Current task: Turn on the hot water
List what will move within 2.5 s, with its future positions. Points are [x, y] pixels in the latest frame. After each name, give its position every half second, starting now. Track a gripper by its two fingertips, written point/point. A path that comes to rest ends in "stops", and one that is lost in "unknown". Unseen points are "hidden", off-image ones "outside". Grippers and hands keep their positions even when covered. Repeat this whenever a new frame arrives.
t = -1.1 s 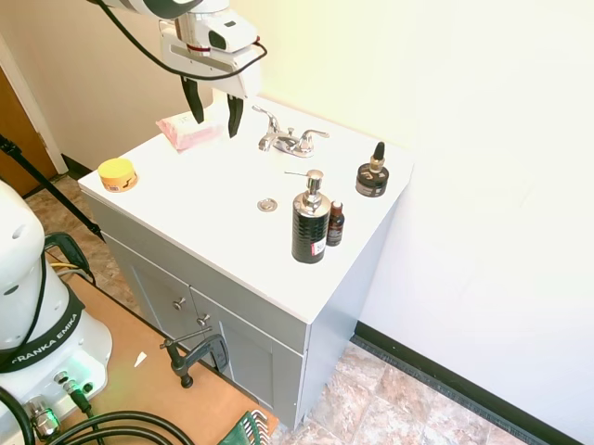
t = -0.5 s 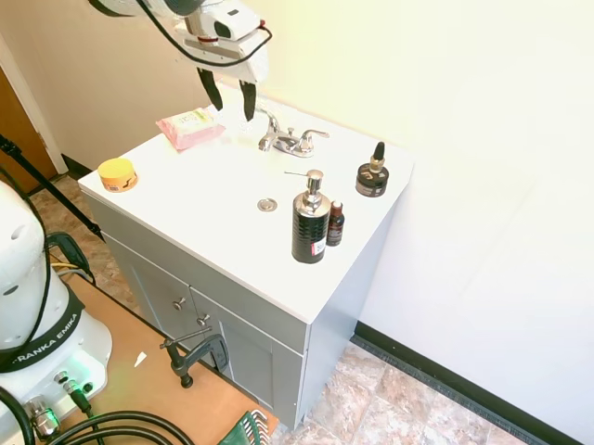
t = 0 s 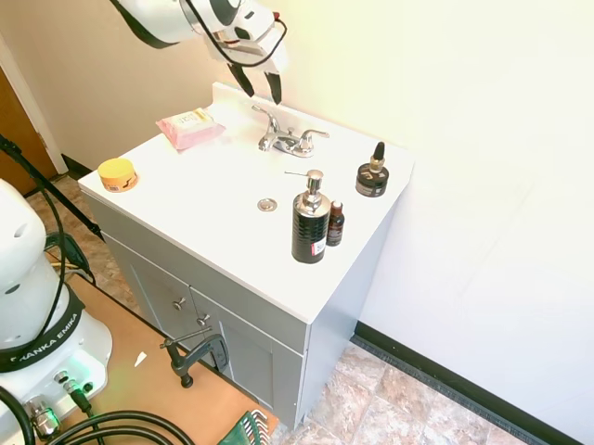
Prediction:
robot gripper: [251, 96]/[278, 104] [258, 98]/[282, 106] [257, 107]/[281, 114] [256, 115]/[281, 123] [257, 119]/[282, 126] [257, 121]/[282, 127]

